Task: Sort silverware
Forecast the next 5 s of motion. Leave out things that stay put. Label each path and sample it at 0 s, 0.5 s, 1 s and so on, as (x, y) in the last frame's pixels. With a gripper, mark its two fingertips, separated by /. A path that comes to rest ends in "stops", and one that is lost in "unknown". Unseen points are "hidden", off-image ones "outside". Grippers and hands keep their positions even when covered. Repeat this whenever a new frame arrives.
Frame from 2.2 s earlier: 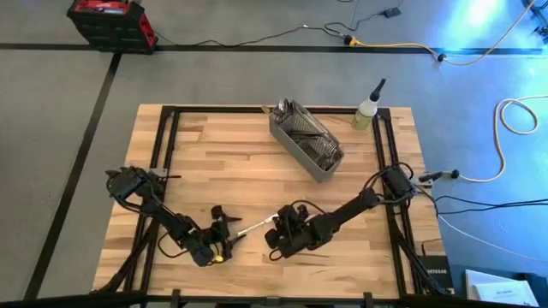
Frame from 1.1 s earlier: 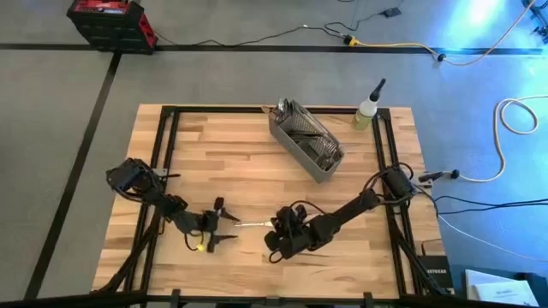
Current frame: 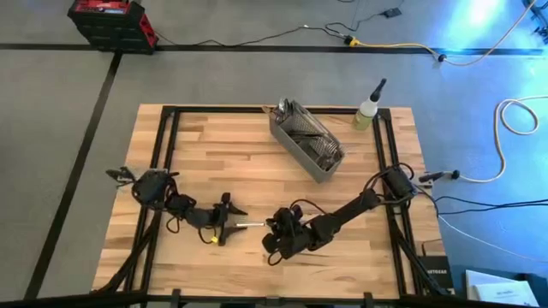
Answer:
silver table knife: (265, 224) (265, 224) (265, 224) (266, 223) (266, 223) (265, 223) (270, 212) (273, 203) (275, 195) (277, 187) (277, 187)
left gripper: (248, 214)/(247, 228) (247, 217)/(247, 232) (248, 218)/(247, 229) (248, 221)/(248, 226) (248, 221)/(248, 226) (247, 221)/(247, 226) (252, 212)/(252, 217) (254, 205)/(255, 211) (254, 200)/(256, 205) (254, 194)/(257, 199) (254, 194)/(257, 200)
right gripper: (265, 221)/(265, 225) (265, 221)/(265, 225) (265, 221)/(265, 225) (271, 222)/(254, 233) (281, 243)/(270, 249) (290, 263)/(285, 266) (288, 249)/(286, 253) (282, 233)/(279, 238) (271, 216)/(267, 223) (261, 198)/(255, 207) (263, 193)/(256, 199)

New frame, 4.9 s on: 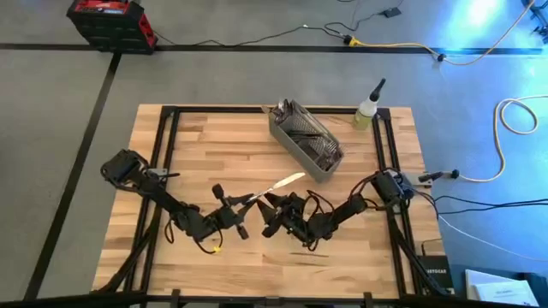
silver table knife: (277, 187) (277, 187) (275, 189) (303, 153) (306, 119) (302, 112) (299, 110) (301, 111) (304, 112) stops
left gripper: (254, 194)/(257, 199) (254, 194)/(257, 200) (252, 192)/(256, 201) (249, 195)/(254, 210) (254, 198)/(258, 214) (255, 201)/(258, 216) (256, 201)/(258, 217) (249, 207)/(249, 224) (241, 214)/(236, 232) (236, 200)/(230, 217) (233, 180)/(228, 194)
right gripper: (264, 193)/(256, 200) (259, 192)/(256, 196) (259, 193)/(255, 197) (293, 158)/(289, 161) (300, 124)/(298, 127) (299, 117)/(297, 119) (301, 114)/(294, 119) (291, 148)/(286, 158) (278, 190)/(276, 206) (291, 198)/(292, 211) (319, 186)/(321, 193)

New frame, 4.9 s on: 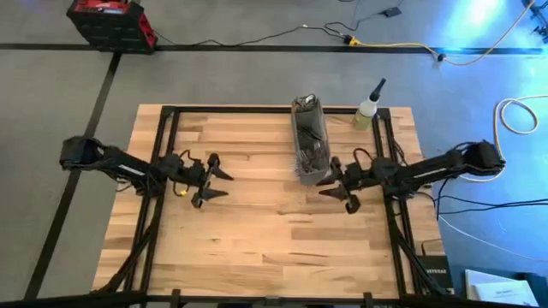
left gripper: (234, 179)/(229, 193) (228, 182)/(224, 198) (216, 179)/(212, 195) (215, 177)/(212, 193) stops
right gripper: (316, 185)/(319, 192) (330, 191)/(332, 196) (345, 192)/(346, 196) (344, 193)/(344, 197) stops

